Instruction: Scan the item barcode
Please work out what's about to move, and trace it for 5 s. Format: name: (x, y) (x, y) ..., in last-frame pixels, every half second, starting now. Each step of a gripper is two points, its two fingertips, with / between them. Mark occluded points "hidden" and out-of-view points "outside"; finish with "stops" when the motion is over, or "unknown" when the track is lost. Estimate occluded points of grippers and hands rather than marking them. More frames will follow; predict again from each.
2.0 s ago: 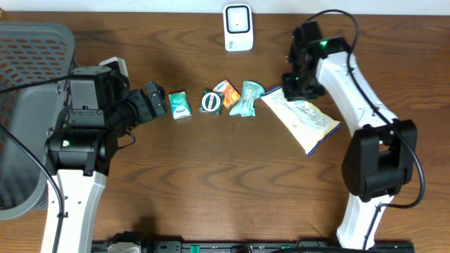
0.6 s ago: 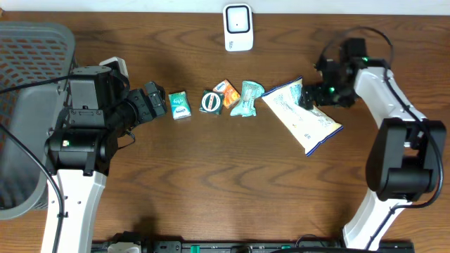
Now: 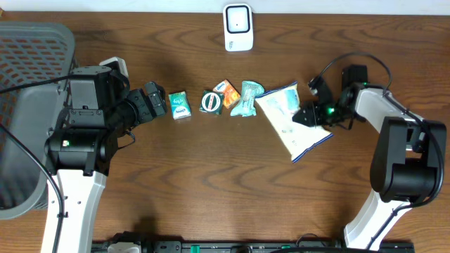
white and yellow snack bag: (292, 120) (285, 108) (294, 99) (295, 111) (295, 115) (290, 115) (296, 70) (274, 50) (268, 47) (269, 46) (279, 53)
robot's right gripper: (295, 120)/(301, 119) (291, 102)/(291, 102) (297, 84)/(297, 84) (299, 105)/(320, 108) (291, 102)/(311, 102) (283, 109)/(283, 109) (294, 57)/(294, 57) (263, 40)/(263, 40) (263, 40)/(263, 40) (262, 38)/(262, 38) (257, 37)/(257, 37)

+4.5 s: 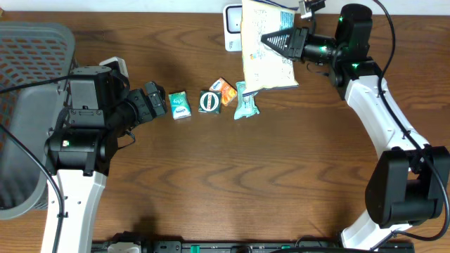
white and yellow snack bag: (269, 46) (279, 53) (289, 59) (293, 70) (287, 85) (282, 101) (280, 101) (278, 77) (277, 53) (257, 34) (233, 15)
robot's right gripper: (262, 38)/(262, 38) (257, 37)/(257, 37) (264, 49)/(264, 49) (308, 52)/(308, 52) (307, 82)/(308, 81) (260, 100)/(273, 93) (275, 81)/(301, 72) (279, 103)/(288, 101) (283, 70)/(283, 70) outside (241, 0)/(241, 0)

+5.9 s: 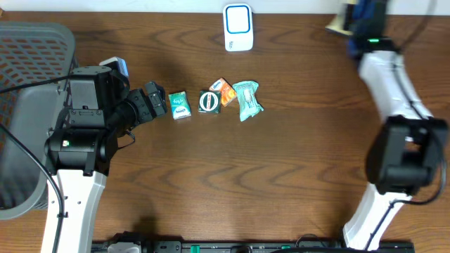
white and yellow snack bag: (346, 16) (405, 48) (429, 61) stops
light teal wipes packet: (247, 100) (247, 100) (247, 100) (247, 100) (247, 100) (247, 100) hidden (257, 90) (271, 103) (277, 108) (273, 107)
robot's right gripper: (369, 6)/(369, 6) (412, 55)/(449, 62) (323, 49)/(344, 60) (249, 87)/(266, 86) (237, 98)/(248, 94) (240, 106)/(252, 100) (251, 106)/(252, 106) (255, 96)/(256, 96) (274, 108)/(279, 112) (283, 104)/(290, 110) (274, 110)/(275, 110)

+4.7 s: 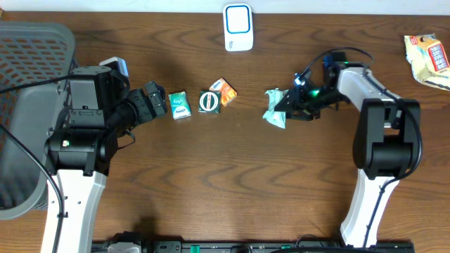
light teal wipes packet: (276, 108) (270, 106) (261, 83) (228, 59) (226, 49) (227, 50) (227, 50) (249, 67) hidden hidden hidden
robot's right gripper: (276, 110)/(285, 116) (272, 109)/(272, 109) (264, 81)/(265, 81) (234, 61)/(234, 61) (235, 52)/(235, 51) (235, 52)/(235, 52) (235, 52)/(235, 52) (256, 66)/(256, 66) (301, 88)/(301, 88) (299, 104)/(302, 101) (260, 121)/(271, 107)

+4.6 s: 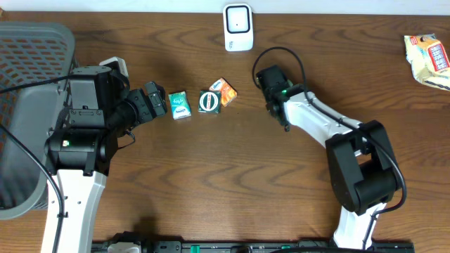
light teal wipes packet: hidden hidden hidden hidden hidden hidden hidden (264, 111) (278, 111) stops
robot's right gripper: (294, 107)/(301, 101) (254, 124)/(265, 108) (250, 113)/(264, 95) (242, 119)/(254, 104) (258, 116)/(262, 111) (244, 94)/(245, 93) (250, 73)/(250, 73) (262, 111)/(264, 111) (286, 105)/(296, 108) (282, 99)/(296, 102) (277, 108)/(277, 108)

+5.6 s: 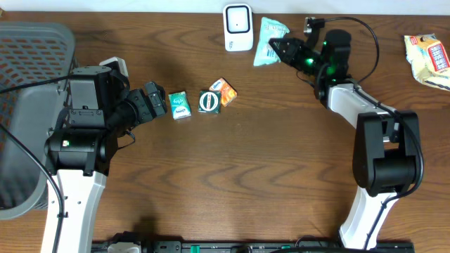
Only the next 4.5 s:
light teal wipes packet: (269, 42) (250, 21) (240, 16) (284, 25) (342, 50) (396, 77) stops
robot's right gripper: (271, 39)/(271, 39) (247, 3)/(247, 3) (237, 20)/(237, 20) (280, 21)/(280, 21) (389, 37)/(401, 42) (372, 48)/(396, 58) (281, 51)/(303, 55) (218, 79)/(234, 75) (199, 102)/(216, 99) (190, 107)/(207, 102)

